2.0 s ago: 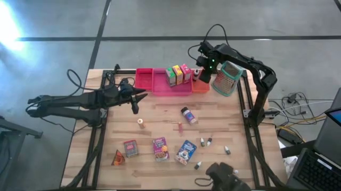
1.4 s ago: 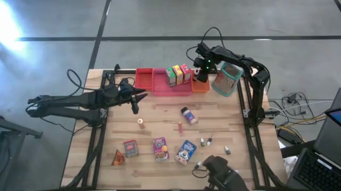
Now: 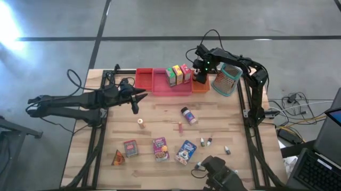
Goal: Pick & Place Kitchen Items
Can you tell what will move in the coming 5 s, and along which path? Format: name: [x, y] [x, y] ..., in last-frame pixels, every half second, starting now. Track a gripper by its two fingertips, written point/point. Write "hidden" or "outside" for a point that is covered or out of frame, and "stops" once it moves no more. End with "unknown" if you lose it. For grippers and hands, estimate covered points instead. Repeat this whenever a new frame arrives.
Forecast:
robot's right gripper: [199, 78]/[200, 75] [201, 81]/[201, 79] [202, 105]/[202, 103] [215, 133]/[216, 131] [231, 157]/[232, 154] [235, 170]/[238, 167] [238, 173]/[240, 171] [237, 173]/[240, 170] [235, 174]/[237, 171] [235, 173]/[237, 171] [231, 171]/[232, 169]

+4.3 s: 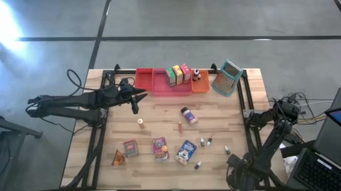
robot's right gripper: [235, 173]/[237, 171] [235, 174]/[236, 172] [220, 157]/[220, 155] [209, 121]/[210, 119] [208, 95]/[209, 94] [204, 81]/[205, 80] [203, 76]/[203, 75] stops

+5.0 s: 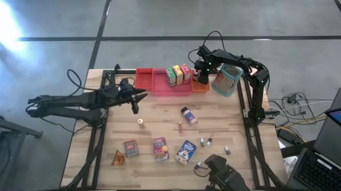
robot's left gripper: [146, 90]/[148, 94] [146, 90]/[148, 94] [146, 90]/[148, 94] [146, 90]/[148, 94] [146, 90]/[148, 94] [146, 90]/[148, 94] [146, 90]/[148, 94] [150, 100]/[151, 104] [157, 105]/[158, 109] [156, 101]/[157, 105] [156, 101]/[157, 105]
robot's right gripper: [201, 77]/[201, 76] [200, 78]/[201, 74] [201, 75]/[202, 71] [197, 81]/[197, 79] [197, 89]/[197, 88] [197, 100]/[197, 99] [203, 109]/[203, 108] [211, 114]/[211, 113] [215, 127]/[215, 126] [217, 131]/[216, 127] [212, 140]/[209, 135]

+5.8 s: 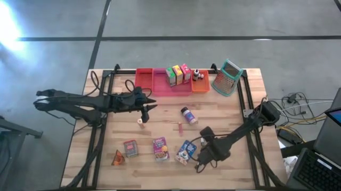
dark dropper bottle with white cap: hidden hidden hidden hidden [202, 137] [199, 124] [197, 124] [196, 124] [195, 124] [194, 120] [194, 120]
robot's left gripper: [156, 102]/[157, 105] [156, 102]/[157, 105] [156, 101]/[157, 105] [156, 101]/[157, 105] [159, 102]/[160, 105] [176, 113]/[176, 118] [189, 113]/[188, 122] [195, 119]/[193, 128] [196, 118]/[194, 128] stops
robot's right gripper: [215, 143]/[211, 138] [213, 141]/[209, 137] [211, 142]/[208, 139] [212, 142]/[211, 140] [203, 138]/[203, 135] [198, 126]/[198, 123] [195, 128]/[195, 125] [194, 126]/[194, 124] [193, 126]/[194, 123] [192, 122]/[193, 120] [192, 122]/[192, 119]

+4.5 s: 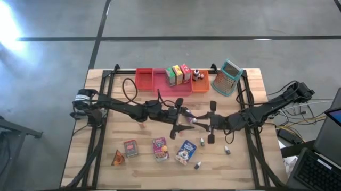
dark dropper bottle with white cap: [194, 120] [194, 120] [193, 121] [186, 127] [175, 135] [169, 140] [168, 141] [169, 140] stops
robot's left gripper: [197, 118]/[195, 128] [196, 119]/[195, 125] [196, 120]/[196, 123] [183, 127]/[182, 130] [173, 137]/[172, 139] [169, 143]/[167, 144] [168, 143]/[167, 145] [172, 140]/[170, 142] stops
robot's right gripper: [192, 122]/[193, 120] [192, 122]/[192, 119] [192, 122]/[192, 119] [194, 127]/[194, 121] [189, 140]/[187, 135] [179, 145]/[177, 141] [174, 144]/[172, 138] [173, 142]/[172, 138] [173, 142]/[171, 137] [172, 143]/[170, 138] [171, 140]/[170, 137]

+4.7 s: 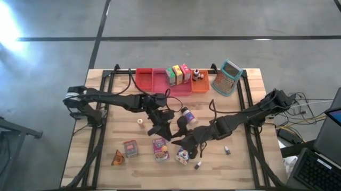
dark dropper bottle with white cap: [170, 138] [170, 138] [170, 138] [170, 137] [170, 137] [170, 137] [170, 137] [170, 137] [170, 137] [171, 137] [178, 134]
robot's left gripper: [172, 138]/[171, 140] [172, 138]/[171, 140] [172, 138]/[170, 140] [172, 138]/[170, 140] [171, 138]/[170, 140] [171, 138]/[170, 140] [172, 138]/[171, 140] [172, 138]/[171, 140] [172, 138]/[170, 140] [173, 135]/[170, 139] [171, 124]/[168, 129]
robot's right gripper: [171, 142]/[169, 138] [171, 140]/[169, 136] [171, 139]/[169, 134] [172, 137]/[170, 132] [172, 137]/[170, 132] [171, 138]/[170, 132] [172, 140]/[170, 134] [171, 138]/[170, 136] [171, 138]/[171, 136] [171, 138]/[171, 136] [179, 137]/[178, 135]

